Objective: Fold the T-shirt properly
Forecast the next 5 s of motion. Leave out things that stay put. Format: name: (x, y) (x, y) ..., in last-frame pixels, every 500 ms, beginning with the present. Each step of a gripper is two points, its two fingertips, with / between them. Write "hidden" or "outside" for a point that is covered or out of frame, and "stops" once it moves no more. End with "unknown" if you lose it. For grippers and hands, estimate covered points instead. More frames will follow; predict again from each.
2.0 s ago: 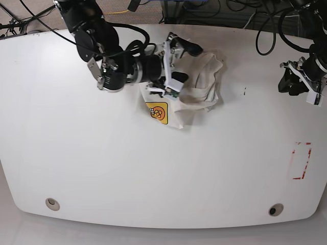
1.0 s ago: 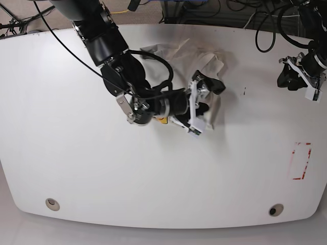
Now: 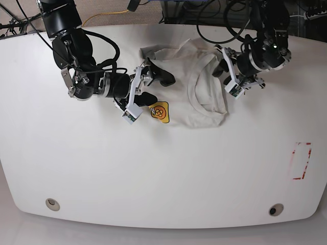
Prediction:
white T-shirt with yellow patch: (185, 84) (187, 86) (199, 89) (219, 94) (223, 95) (222, 96) (215, 101) (190, 103) stops
robot's left gripper: (228, 86)/(219, 79) (226, 81)/(217, 74) (244, 94)/(236, 87) (263, 114)/(254, 106) (265, 101)/(255, 95) (272, 82)/(263, 77) (253, 105)/(244, 100) (230, 129)/(222, 123) (243, 153)/(234, 146) (208, 140)/(196, 135) (197, 119)/(185, 114)
robot's right gripper: (175, 85)/(160, 101) (167, 65)/(160, 72) (162, 57)/(156, 64) (151, 83)/(145, 92) (175, 103)/(169, 111) (190, 116)/(183, 124) (178, 100)/(172, 107) (172, 77)/(165, 84) (154, 92)/(146, 100) (131, 103)/(122, 110) (123, 102)/(114, 108)

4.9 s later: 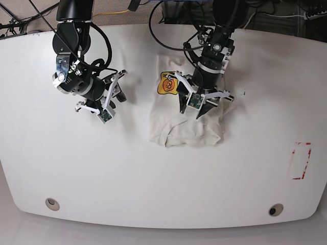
white T-shirt with yellow patch: (189, 102) (189, 102) (224, 105) (271, 109) (313, 102) (322, 100) stops
robot's left gripper: (196, 123)/(184, 118) (194, 109)/(183, 104) (232, 111)/(217, 105) (288, 115)/(274, 109) outside/(317, 102) outside (313, 137)/(298, 130) (269, 135)/(251, 131) (255, 90)/(236, 86) (250, 23)/(232, 19) outside
robot's right gripper: (123, 102)/(115, 108) (124, 101)/(115, 106) (123, 101)/(114, 106) (123, 101)/(115, 107) (123, 101)/(115, 107) (124, 103)/(115, 109) (125, 104)/(116, 110) (123, 108)/(113, 113) (114, 83)/(104, 87) (121, 21)/(110, 25) outside

